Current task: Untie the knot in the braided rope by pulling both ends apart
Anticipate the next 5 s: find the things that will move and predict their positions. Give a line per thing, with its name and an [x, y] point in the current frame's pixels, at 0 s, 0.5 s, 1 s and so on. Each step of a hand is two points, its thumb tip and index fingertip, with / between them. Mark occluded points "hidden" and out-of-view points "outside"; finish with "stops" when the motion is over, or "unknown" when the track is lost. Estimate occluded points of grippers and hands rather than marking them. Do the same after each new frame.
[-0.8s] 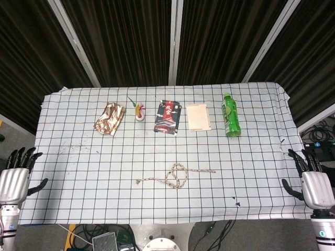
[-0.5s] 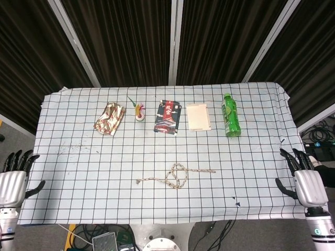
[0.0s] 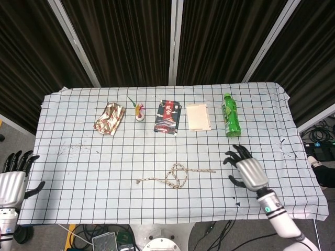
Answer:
left robot hand: [44, 182]/[39, 156] [43, 181]/[39, 156] [43, 181]/[38, 156] [49, 179]/[46, 154] [81, 178]/[84, 156] [122, 182]/[127, 168] [139, 183]/[143, 172] [146, 181]/[148, 173] [146, 180]/[147, 174] stops
right robot hand: [230, 177]/[224, 163] [204, 174]/[200, 167] [201, 172]/[198, 168] [200, 170]/[198, 167] [202, 164]/[200, 162] [204, 160]/[203, 158] stops

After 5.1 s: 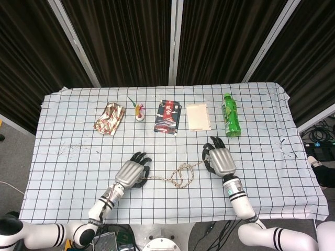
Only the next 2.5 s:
braided rope: [180, 174] [181, 169] [174, 164] [176, 159] [175, 164] [175, 164]
left robot hand: [146, 180]/[147, 176] [133, 166]/[133, 163] [103, 156]/[103, 152] [96, 161]/[96, 157] [99, 162]/[98, 159] [98, 163]/[100, 144]
right robot hand: [205, 161]/[204, 159] [220, 156]/[219, 154] [246, 157]/[244, 155] [254, 163]/[253, 160] [249, 166]/[248, 164] [248, 167]/[248, 149]

